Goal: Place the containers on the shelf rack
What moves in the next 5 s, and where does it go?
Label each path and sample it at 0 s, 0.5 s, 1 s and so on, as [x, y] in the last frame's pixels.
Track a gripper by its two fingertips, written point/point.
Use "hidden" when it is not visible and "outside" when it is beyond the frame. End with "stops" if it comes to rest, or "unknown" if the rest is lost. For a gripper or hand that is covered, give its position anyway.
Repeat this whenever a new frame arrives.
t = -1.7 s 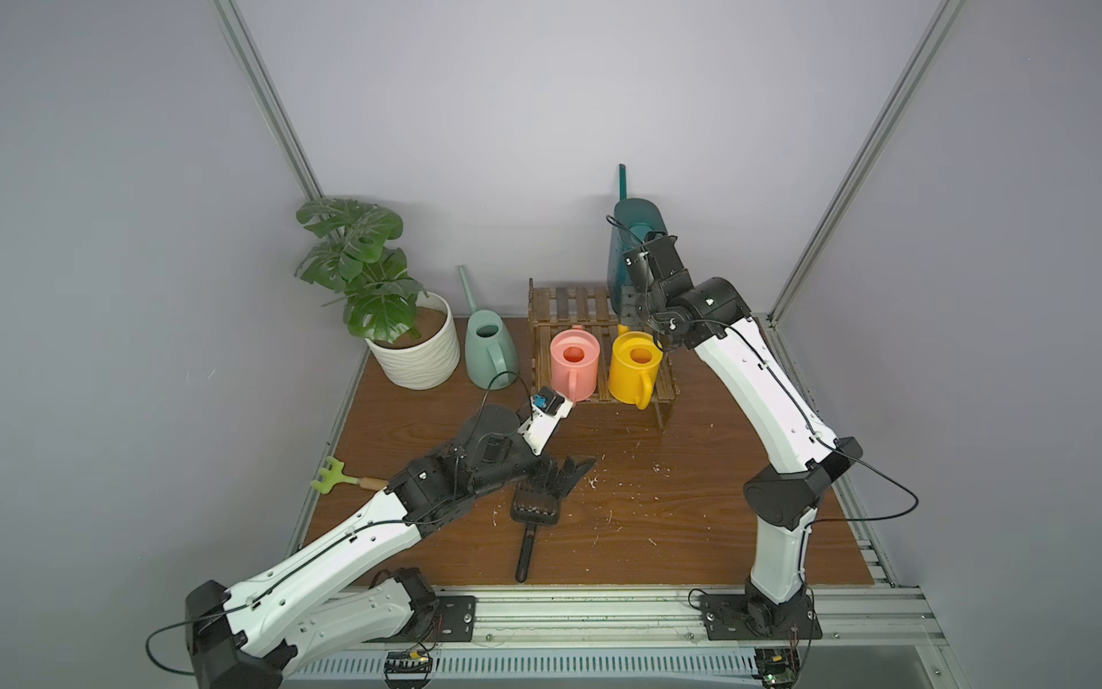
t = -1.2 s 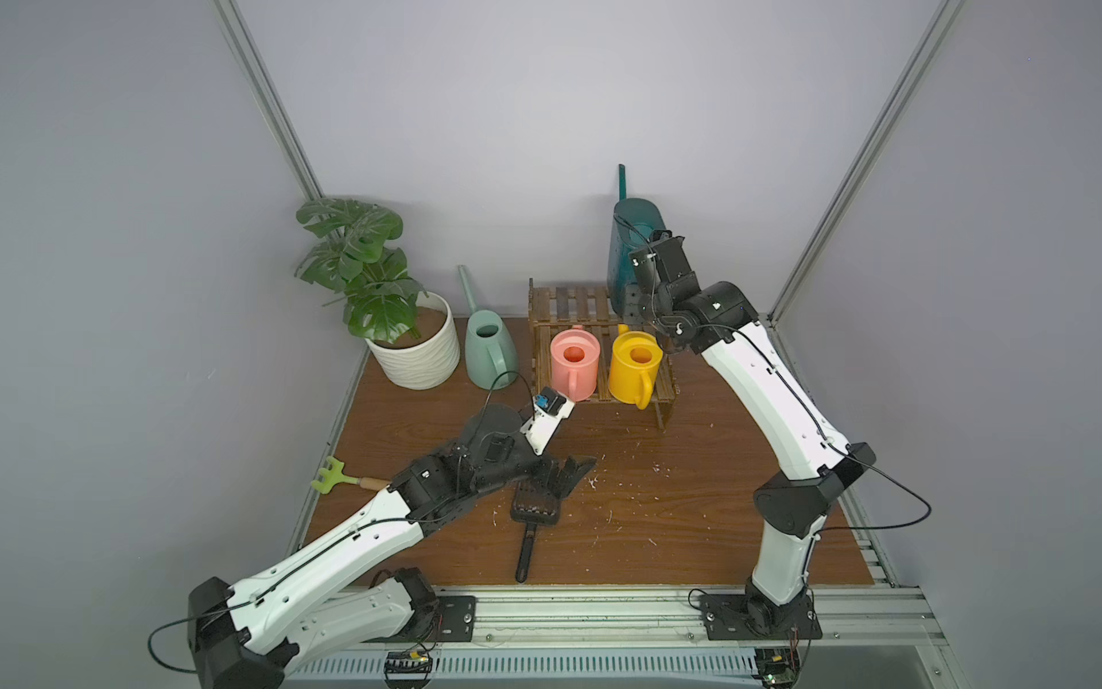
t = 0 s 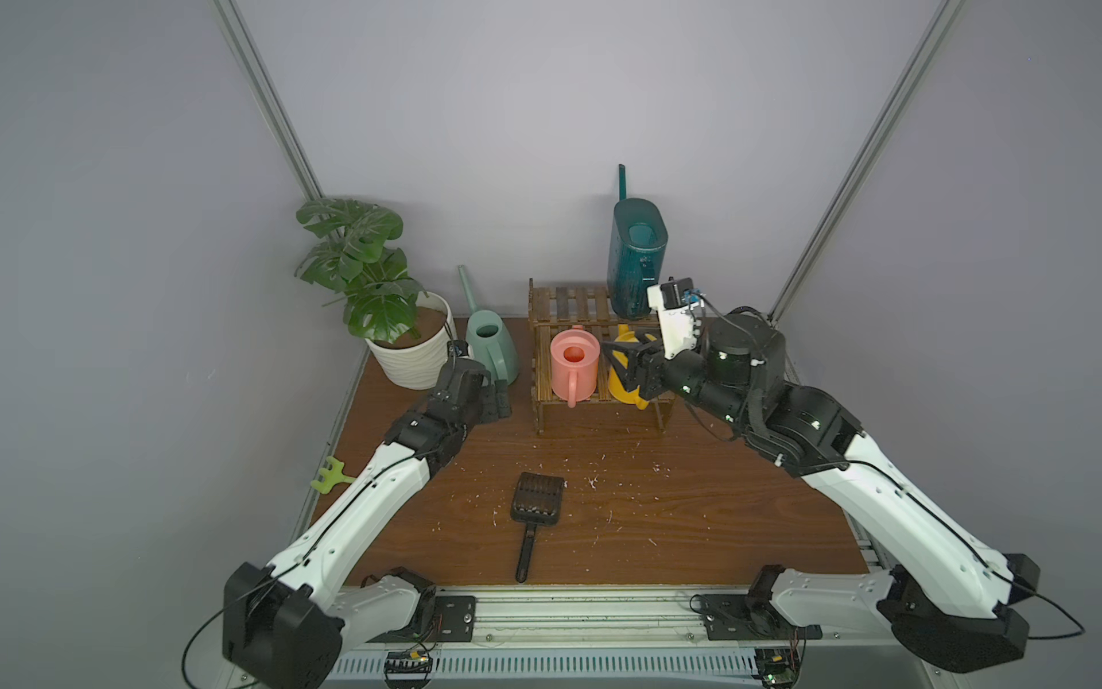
mint green watering can: [489, 344] [489, 344] [489, 344] [489, 343] [487, 343] [487, 343] [487, 343] [482, 354] [478, 357] [477, 337] [471, 309]
robot's left gripper: [459, 393]/[502, 388] [471, 382]/[513, 375] [477, 372]/[510, 366] [480, 370]/[504, 365] [475, 383]/[495, 380] [478, 369]/[496, 368] [482, 365]/[492, 364] [476, 366]/[485, 366] [466, 364]/[476, 363] [465, 339]/[476, 339] [454, 318]/[465, 318]
robot's right gripper: [604, 345]/[634, 335] [593, 383]/[633, 362] [600, 386]/[645, 364] [603, 385]/[649, 364] [605, 391]/[651, 370] [608, 394]/[654, 374] [610, 393]/[656, 373] [618, 390]/[665, 371] [631, 392]/[679, 374] stops

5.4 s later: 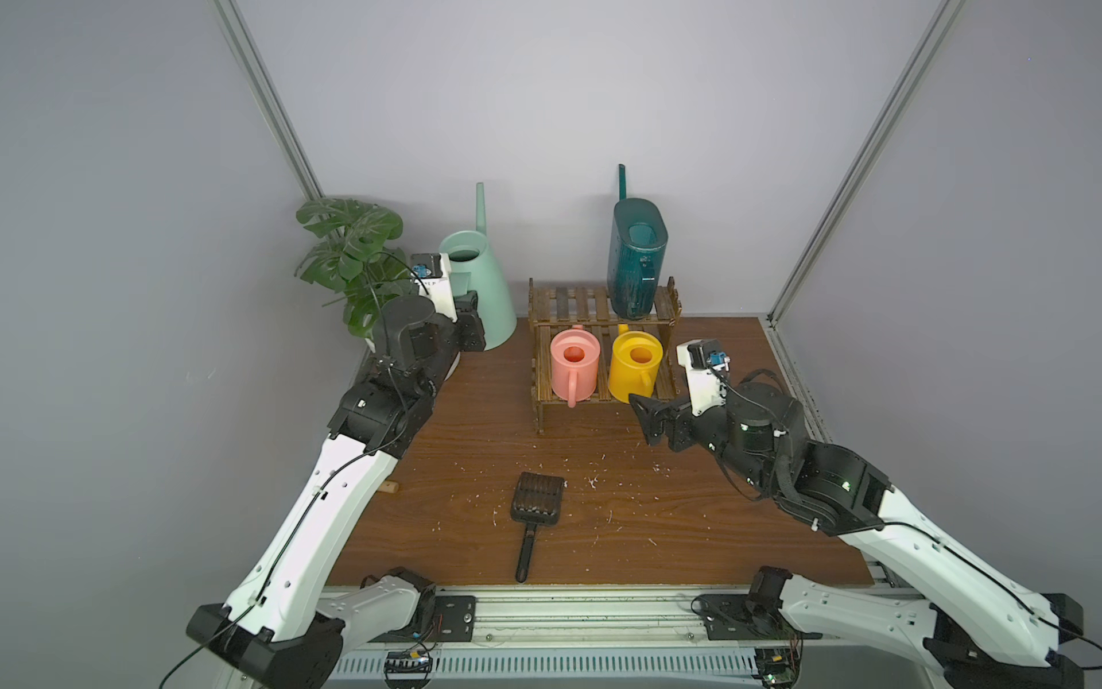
mint green watering can: [477, 284] [541, 267] [559, 268] [572, 271] stops
robot's left gripper: [464, 295]/[476, 295] [528, 277]/[540, 278] [555, 285]/[568, 286] [568, 280]/[580, 282] [572, 277]/[584, 278] [573, 281]/[585, 281] [569, 285]/[584, 286] [560, 286]/[587, 288] [519, 323]/[564, 330] [451, 396]/[495, 397] [437, 421]/[477, 423]
robot's right gripper: [631, 397]/[679, 380] [624, 396]/[671, 379] [632, 393]/[681, 377] [641, 389]/[692, 373] [641, 394]/[691, 378] [644, 396]/[695, 381] [645, 397]/[696, 381] [646, 396]/[697, 381] [655, 395]/[707, 380] [699, 399]/[749, 400] [731, 416]/[775, 427]

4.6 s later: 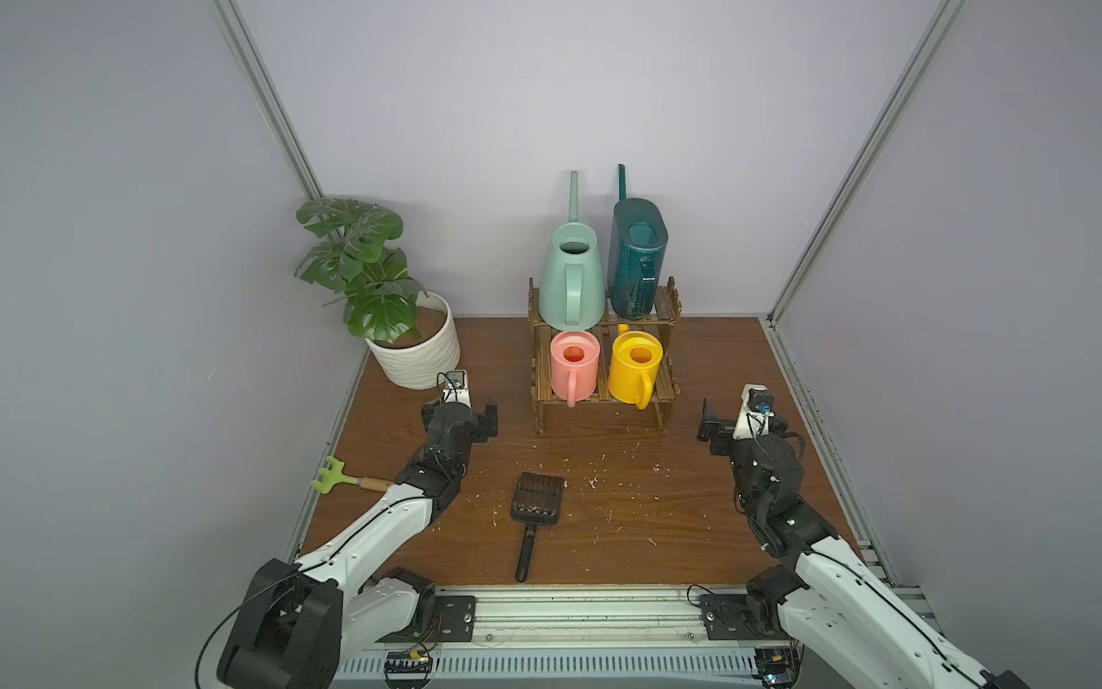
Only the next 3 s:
robot's left gripper: [445, 399]/[488, 399] [439, 422]/[479, 425] [425, 415]/[466, 416] [423, 411]/[464, 410] [423, 411]/[464, 410] [421, 428]/[463, 428] [423, 406]/[465, 406]
robot's right gripper: [706, 400]/[755, 404] [729, 416]/[772, 427] [719, 400]/[762, 407] [706, 399]/[748, 400] [703, 399]/[746, 399] [707, 420]/[750, 420] [702, 395]/[744, 393]

